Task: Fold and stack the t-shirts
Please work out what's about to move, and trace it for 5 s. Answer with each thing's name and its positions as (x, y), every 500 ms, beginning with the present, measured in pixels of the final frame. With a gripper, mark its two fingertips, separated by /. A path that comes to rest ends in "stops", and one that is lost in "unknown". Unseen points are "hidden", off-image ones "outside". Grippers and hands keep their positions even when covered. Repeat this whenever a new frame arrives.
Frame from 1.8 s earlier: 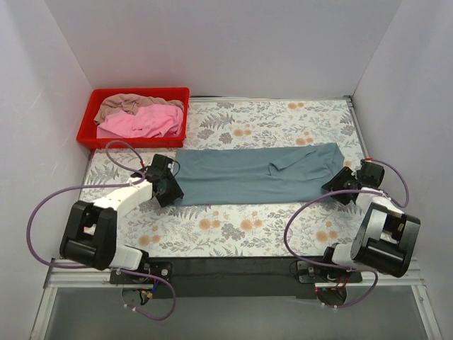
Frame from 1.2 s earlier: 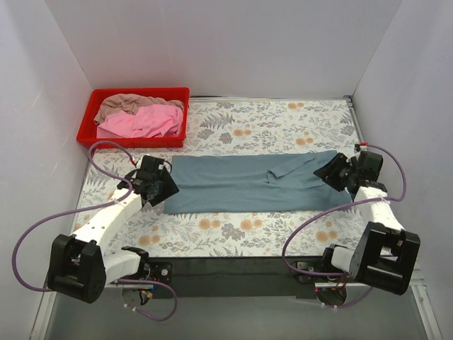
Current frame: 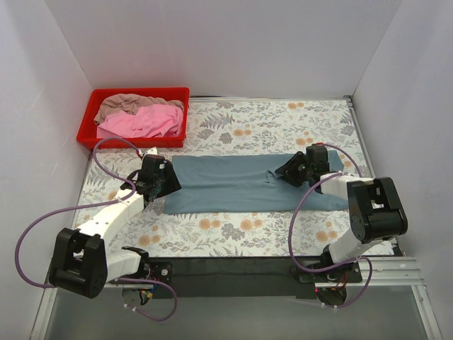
blue-grey t-shirt: (256, 183) (256, 183) (256, 183) (256, 183) (256, 183) (256, 183) (255, 183) (246, 185) (248, 181) (248, 181) (251, 180)
robot's left gripper: (166, 190)/(179, 185) (166, 191)/(179, 185) (166, 191)/(180, 186) (167, 192)/(180, 186) (167, 192)/(180, 187) (173, 182)/(186, 177) (193, 168)/(206, 165) (188, 194)/(199, 190) (207, 235)/(219, 230) (206, 211)/(219, 206) (197, 205)/(210, 201)
robot's right gripper: (277, 170)/(282, 176) (278, 159)/(278, 159) (278, 162)/(278, 162) (276, 176)/(282, 179) (310, 165)/(316, 168) (307, 170)/(312, 174) (305, 188)/(311, 193) (303, 170)/(308, 176) (285, 137)/(290, 140) (288, 142)/(292, 144) (288, 151)/(291, 154)

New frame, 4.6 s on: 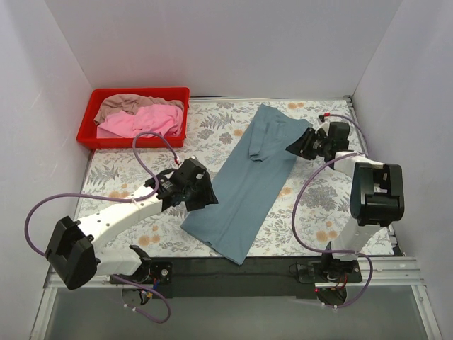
blue-grey t-shirt: (248, 181) (251, 179) (255, 177) (257, 177) (259, 177) (258, 181) (257, 184) (257, 184) (257, 183) (256, 169) (256, 169)
robot's left gripper: (204, 206)/(217, 202) (197, 205)/(210, 202) (194, 216)/(209, 212) (191, 223)/(205, 221) (202, 224)/(204, 224) (206, 241)/(208, 240) (207, 241)/(210, 240) (195, 220)/(212, 215) (185, 190)/(204, 189) (181, 190)/(198, 190) (187, 200)/(204, 199)
robot's right gripper: (287, 148)/(290, 150) (290, 146)/(294, 148) (281, 148)/(286, 150) (272, 212)/(279, 212) (272, 237)/(282, 238) (272, 246)/(282, 247) (273, 219)/(285, 220) (276, 167)/(288, 168) (269, 150)/(280, 150) (262, 131)/(271, 130) (280, 152)/(292, 151)

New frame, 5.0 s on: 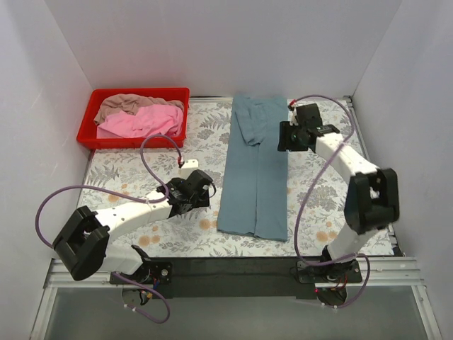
blue-grey t-shirt: (256, 169) (256, 169) (256, 169) (256, 169) (256, 169) (256, 169) (256, 169) (256, 172) (248, 196) (246, 181) (246, 169)
robot's left gripper: (186, 199)/(204, 198) (197, 221)/(215, 217) (202, 228)/(219, 223) (206, 225)/(223, 221) (206, 228)/(223, 225) (207, 229)/(224, 226) (213, 229)/(221, 228) (218, 232)/(220, 232) (210, 271)/(212, 271) (215, 206)/(217, 206) (215, 172)/(217, 172)
robot's right gripper: (278, 149)/(290, 148) (283, 228)/(295, 228) (278, 237)/(289, 237) (279, 234)/(289, 234) (280, 236)/(289, 236) (281, 236)/(281, 236) (281, 236)/(281, 236) (280, 240)/(280, 240) (278, 271)/(278, 271) (278, 205)/(278, 205) (280, 171)/(280, 171)

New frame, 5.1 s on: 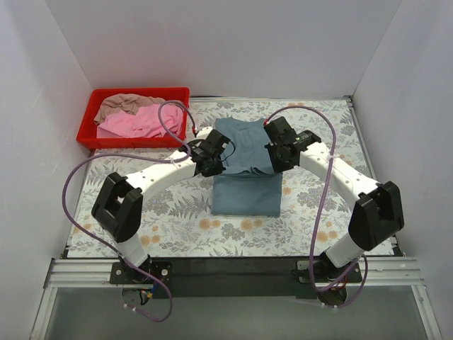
robot's left gripper: (215, 171)/(217, 171) (213, 171)/(215, 170) (206, 174)/(218, 171) (217, 199)/(224, 197) (210, 210)/(214, 208) (204, 211)/(209, 207) (203, 209)/(208, 206) (214, 186)/(219, 183) (219, 168)/(222, 165) (211, 161)/(217, 158) (196, 177)/(212, 171)
robot's right gripper: (280, 170)/(280, 170) (274, 165)/(274, 165) (277, 167)/(282, 166) (256, 188)/(260, 187) (267, 205)/(270, 207) (246, 196)/(250, 196) (227, 208)/(232, 210) (243, 177)/(246, 179) (259, 167)/(262, 172) (267, 164)/(271, 168) (271, 193)/(282, 194)

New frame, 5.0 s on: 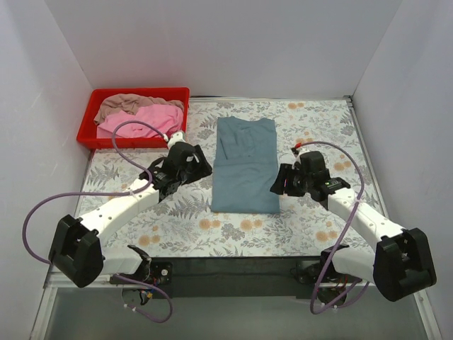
blue-grey t-shirt: (246, 166) (246, 166) (246, 166) (246, 166) (246, 166) (246, 167) (246, 168) (240, 198) (236, 212) (235, 203) (235, 193)
robot's left gripper: (196, 174)/(211, 168) (197, 202)/(214, 197) (198, 207)/(215, 204) (199, 208)/(215, 205) (205, 207)/(217, 204) (208, 211)/(219, 209) (216, 210)/(218, 209) (208, 242)/(211, 242) (207, 267)/(209, 268) (206, 207)/(208, 206) (199, 177)/(201, 176)
robot's right gripper: (271, 189)/(282, 190) (275, 212)/(287, 211) (272, 210)/(281, 209) (273, 209)/(276, 209) (274, 209)/(274, 209) (273, 210)/(273, 210) (273, 210)/(273, 210) (272, 239)/(272, 239) (272, 260)/(272, 260) (266, 204)/(266, 204) (263, 173)/(263, 173)

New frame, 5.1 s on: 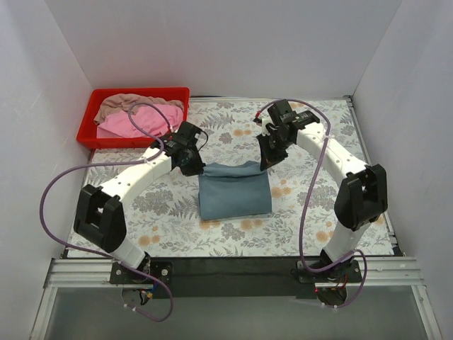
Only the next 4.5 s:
robot's left gripper: (199, 173)/(201, 172) (201, 174)/(203, 173) (189, 170)/(201, 165) (215, 167)/(221, 165) (211, 163)/(215, 161) (205, 149)/(212, 146) (209, 209)/(215, 205) (196, 206)/(201, 201) (187, 196)/(195, 190) (184, 198)/(194, 191)
robot's right gripper: (262, 169)/(262, 169) (259, 169)/(259, 169) (261, 154)/(270, 151) (242, 173)/(247, 172) (243, 161)/(247, 162) (244, 158)/(248, 158) (241, 197)/(245, 198) (241, 195)/(244, 197) (216, 198)/(219, 202) (214, 193)/(218, 197)

